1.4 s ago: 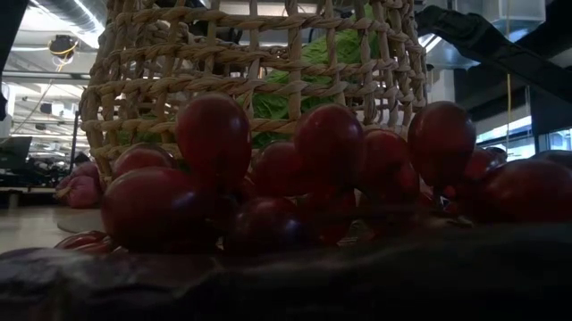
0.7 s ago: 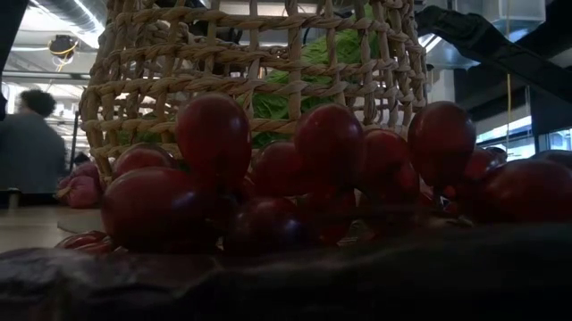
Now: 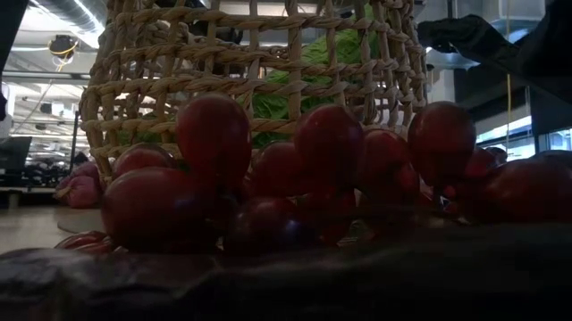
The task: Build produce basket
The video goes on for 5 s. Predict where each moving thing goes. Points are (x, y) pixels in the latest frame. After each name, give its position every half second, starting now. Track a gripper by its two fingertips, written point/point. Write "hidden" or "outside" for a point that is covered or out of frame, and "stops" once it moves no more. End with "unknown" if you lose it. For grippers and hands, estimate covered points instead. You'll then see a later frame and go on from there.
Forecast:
right gripper: (201, 43)/(214, 43) (201, 45)/(216, 45) (201, 47)/(218, 47) (201, 49)/(219, 49) (201, 46)/(219, 46) (200, 43)/(218, 43) (201, 37)/(219, 37) (222, 37)/(240, 37) (234, 33)/(257, 33) (240, 77)/(266, 77) (241, 86)/(266, 86)

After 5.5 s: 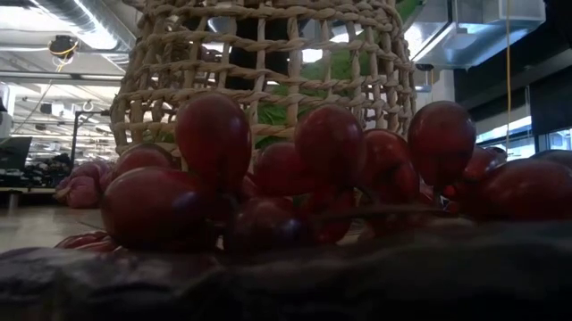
right gripper: (241, 94)/(266, 94) (241, 94)/(266, 94) (241, 95)/(266, 95) (241, 96)/(267, 96) (242, 96)/(267, 96) (243, 96)/(268, 96) (243, 96)/(268, 96) (242, 96)/(270, 96) (237, 81)/(278, 88) outside outside

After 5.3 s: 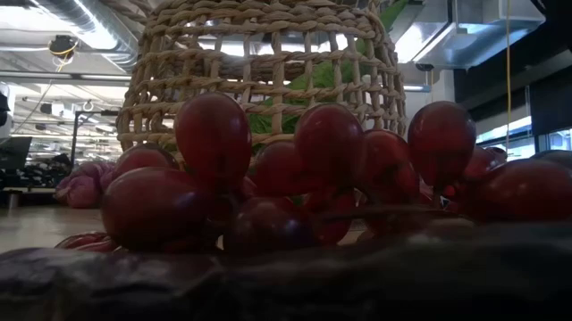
right gripper: outside outside (286, 31)/(322, 31) (295, 72)/(331, 72) (305, 125)/(341, 125) (310, 162)/(344, 162) (314, 184)/(343, 184) (319, 185)/(339, 185) (316, 165)/(334, 165) (305, 117)/(323, 117) (290, 62)/(308, 62)

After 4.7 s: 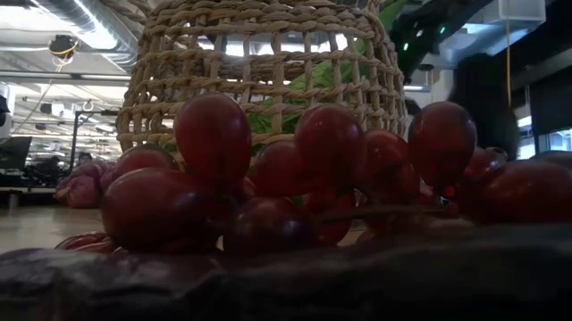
woven wicker basket: (262, 108) (262, 108) (262, 108) (262, 108) (262, 109) (249, 104) (243, 102) (241, 101) (238, 100) (249, 102) (263, 105)
green leafy lettuce: (304, 107) (304, 107) (304, 107) (305, 107) (308, 108) (301, 105) (297, 104) (294, 104) (291, 103) (299, 105) (307, 106)
green cucumber: hidden (290, 37) (296, 23) (308, 25) (323, 30) (308, 24) (299, 18) (292, 14) (286, 9) (283, 29) (289, 36)
right gripper: (299, 94)/(317, 94) (284, 40)/(302, 40) (286, 26)/(304, 26) (290, 33)/(310, 32) (294, 46)/(316, 42) (291, 42)/(315, 39) (287, 33)/(311, 31) (282, 25)/(307, 24) (277, 16)/(302, 16) (282, 47)/(307, 44) (289, 76)/(313, 68)

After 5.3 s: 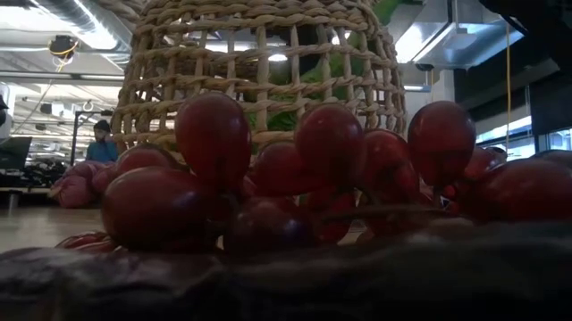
green cucumber: (286, 27) (286, 27) (286, 27) (285, 27) (285, 27) (283, 27) (253, 17) (201, 4) (111, 2) (38, 7) hidden
right gripper: (286, 76)/(311, 70) (286, 77)/(311, 71) (287, 78)/(311, 70) (288, 75)/(312, 68) (290, 73)/(312, 66) (293, 62)/(315, 55) (314, 29)/(336, 27) (332, 12)/(354, 12) (336, 11)/(358, 11) (340, 11)/(362, 11) (353, 19)/(379, 17)

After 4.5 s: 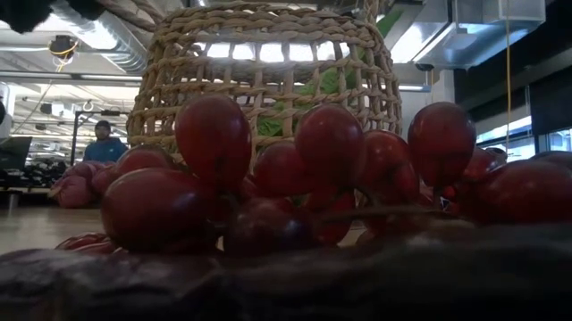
green cucumber: (38, 7) hidden hidden hidden hidden hidden hidden hidden hidden (2, 96) (33, 158)
left gripper: (93, 20)/(79, 11) outside outside outside outside outside outside outside outside outside (38, 48)/(2, 18)
right gripper: (340, 11)/(362, 11) (353, 19)/(379, 17) (367, 26)/(396, 23) (374, 31)/(403, 27) (369, 31)/(394, 27) (366, 31)/(389, 27) (366, 31)/(389, 27) (368, 31)/(390, 27) (368, 31)/(391, 27) (364, 27)/(386, 23) (359, 22)/(382, 18)

